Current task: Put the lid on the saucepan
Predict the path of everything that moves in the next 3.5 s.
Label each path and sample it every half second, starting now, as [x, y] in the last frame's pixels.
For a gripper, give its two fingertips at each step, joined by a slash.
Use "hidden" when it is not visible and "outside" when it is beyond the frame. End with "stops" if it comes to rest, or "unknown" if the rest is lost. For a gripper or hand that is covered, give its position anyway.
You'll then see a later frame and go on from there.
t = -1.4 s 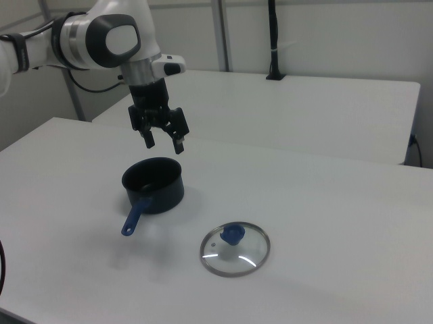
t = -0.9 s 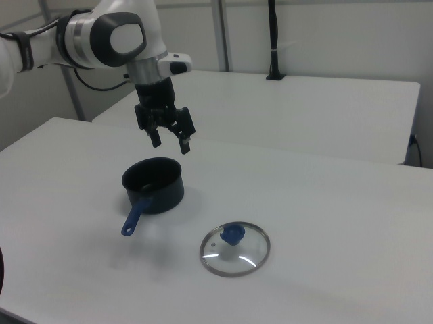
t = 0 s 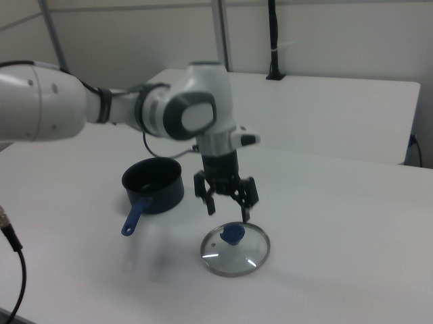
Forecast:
glass lid with blue knob: [235, 248] [236, 247] [225, 235] [193, 201] [164, 171] [158, 171] [152, 171] [149, 171]
black robot gripper: [212, 214]/[246, 221] [219, 226]/[246, 233] [214, 223]/[235, 229] [181, 189]/[199, 192] [153, 158]/[169, 160] [147, 155]/[166, 156] [141, 152]/[163, 153] [138, 150]/[161, 151]

